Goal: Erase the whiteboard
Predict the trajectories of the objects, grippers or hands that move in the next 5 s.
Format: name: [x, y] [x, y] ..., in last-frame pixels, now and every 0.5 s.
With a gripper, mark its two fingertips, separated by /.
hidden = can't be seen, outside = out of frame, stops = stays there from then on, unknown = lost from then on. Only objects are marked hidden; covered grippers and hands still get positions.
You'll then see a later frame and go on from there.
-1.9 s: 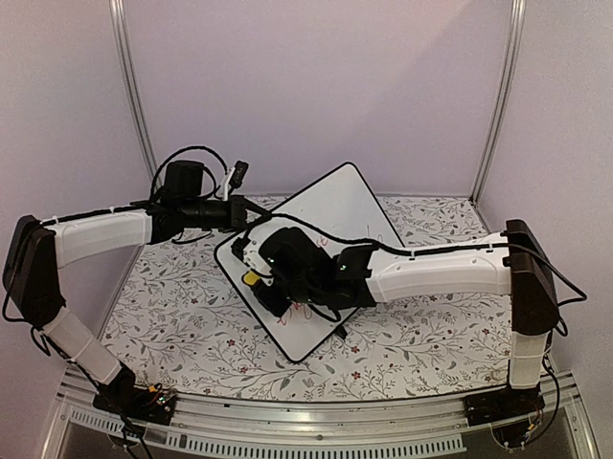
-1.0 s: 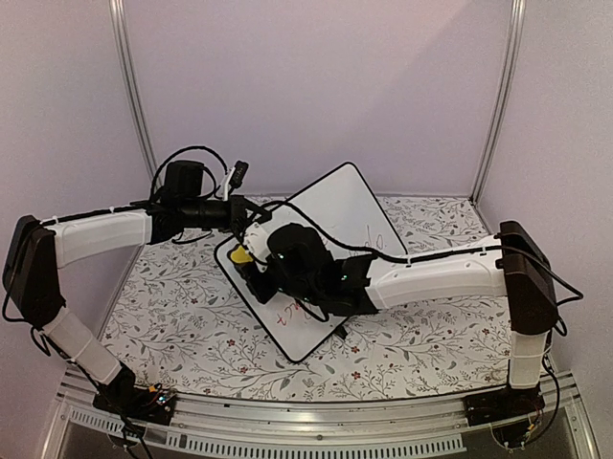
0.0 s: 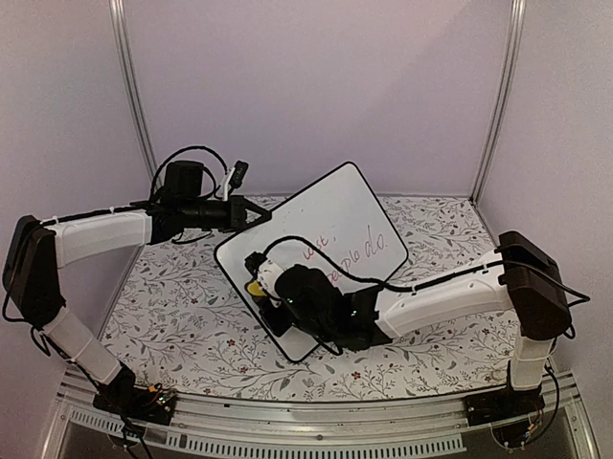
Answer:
yellow and black eraser: [262, 297] [242, 273] [258, 284] [263, 276] [255, 259] [265, 270] [271, 277] [271, 277] [270, 277] [276, 281] [280, 263]
robot's right gripper: [256, 297]/[266, 288] [238, 271]/[249, 261] [259, 290]/[270, 280] [259, 275]/[270, 265] [250, 257]/[261, 248] [260, 271]/[271, 262] [268, 279]/[278, 271] [256, 266]/[266, 257] [254, 262]/[264, 253] [275, 282]/[285, 273] [277, 270]/[288, 260]

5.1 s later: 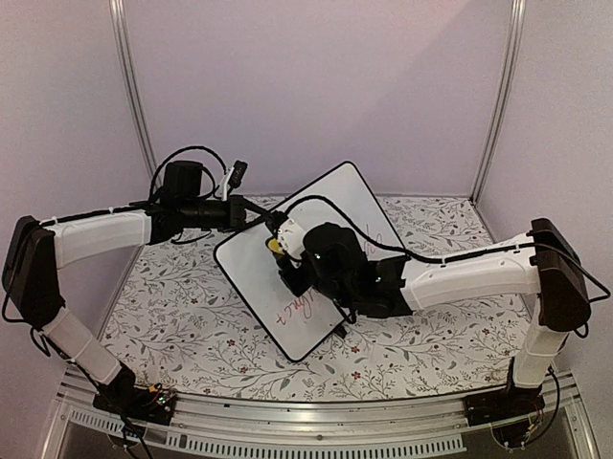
yellow and black eraser: [281, 256] [285, 263] [283, 274] [280, 269] [278, 263] [277, 261] [287, 276] [289, 278] [272, 258] [267, 250] [283, 265]
robot's right gripper: [276, 255]/[287, 246] [283, 262]/[294, 252] [282, 275]/[292, 265] [274, 271]/[285, 260] [271, 263]/[282, 253] [274, 270]/[285, 260] [285, 284]/[295, 275] [286, 285]/[296, 276] [267, 261]/[275, 253] [263, 252]/[271, 244] [279, 269]/[287, 261]

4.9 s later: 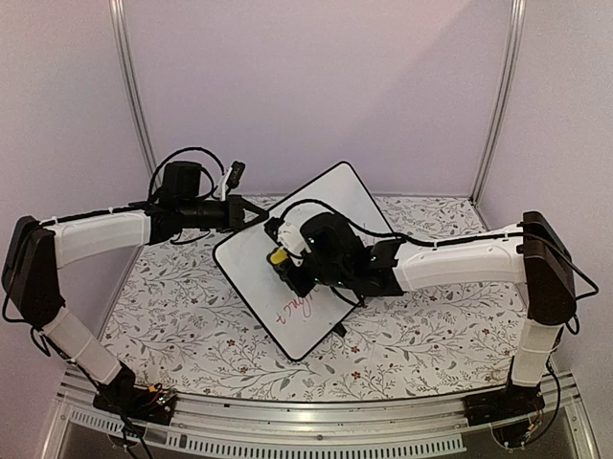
yellow and black eraser: [283, 266] [284, 262] [279, 250] [286, 260] [270, 243] [265, 235] [280, 266] [272, 290] [261, 298] [250, 299] [262, 314]
robot's right gripper: [278, 267]/[285, 260] [280, 262]/[287, 255] [275, 250]/[283, 242] [288, 270]/[295, 263] [266, 240]/[274, 233] [258, 232]/[266, 224] [275, 265]/[283, 257] [269, 289]/[276, 280] [255, 304]/[262, 295] [244, 287]/[251, 278] [257, 300]/[264, 291]

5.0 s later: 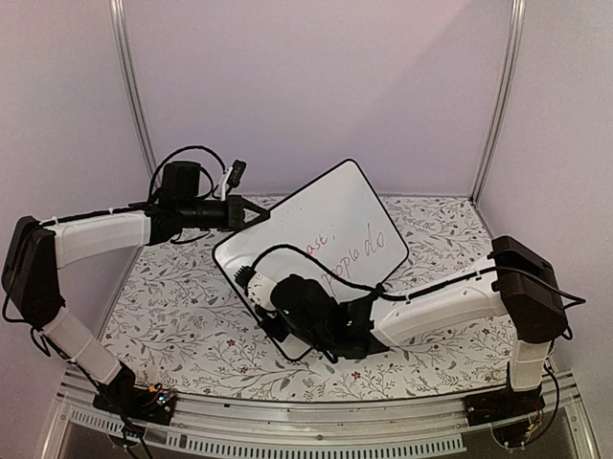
yellow and black eraser: [263, 315] [258, 279] [264, 301] [266, 302] [261, 305] [259, 314] [289, 259] [306, 220] [301, 230] [307, 246] [299, 231]
robot's right gripper: [257, 299]/[265, 291] [254, 266]/[262, 258] [259, 290]/[266, 281] [265, 292]/[272, 284] [263, 295]/[271, 287] [252, 310]/[259, 302] [298, 223]/[308, 217] [290, 223]/[299, 217] [292, 227]/[301, 221] [304, 251]/[312, 245] [292, 225]/[300, 220]

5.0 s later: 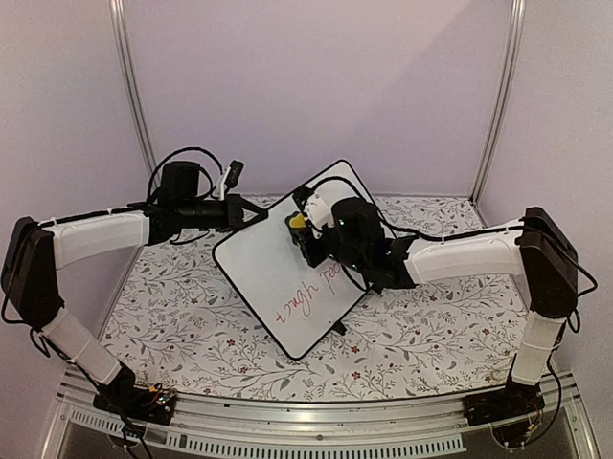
yellow and black eraser: [299, 230] [306, 235] [312, 245] [307, 228] [316, 241] [314, 237] [321, 244] [317, 247] [309, 252] [298, 262] [285, 274]
robot's right gripper: [294, 230]/[302, 225] [299, 234]/[307, 229] [309, 246]/[316, 240] [301, 222]/[309, 217] [314, 244]/[322, 239] [307, 234]/[315, 229] [318, 244]/[326, 239] [314, 247]/[321, 242] [303, 255]/[311, 249] [293, 264]/[301, 258] [281, 279]/[288, 272]

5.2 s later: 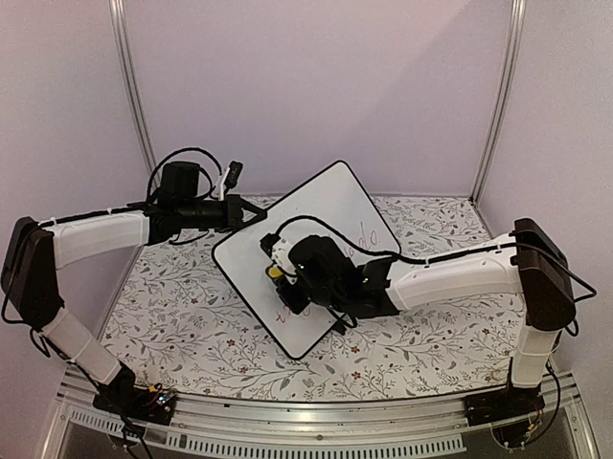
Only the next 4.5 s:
yellow and black eraser: [279, 280] [268, 295] [301, 256] [322, 219] [316, 216] [314, 223] [321, 238] [312, 224] [316, 221] [321, 219]
robot's right gripper: [274, 283]/[282, 276] [263, 299]/[270, 291] [280, 279]/[288, 272] [331, 212]/[340, 208] [307, 220]/[316, 217] [308, 223]/[316, 220] [315, 240]/[322, 237] [307, 225]/[315, 222] [308, 210]/[316, 207] [314, 218]/[322, 215]

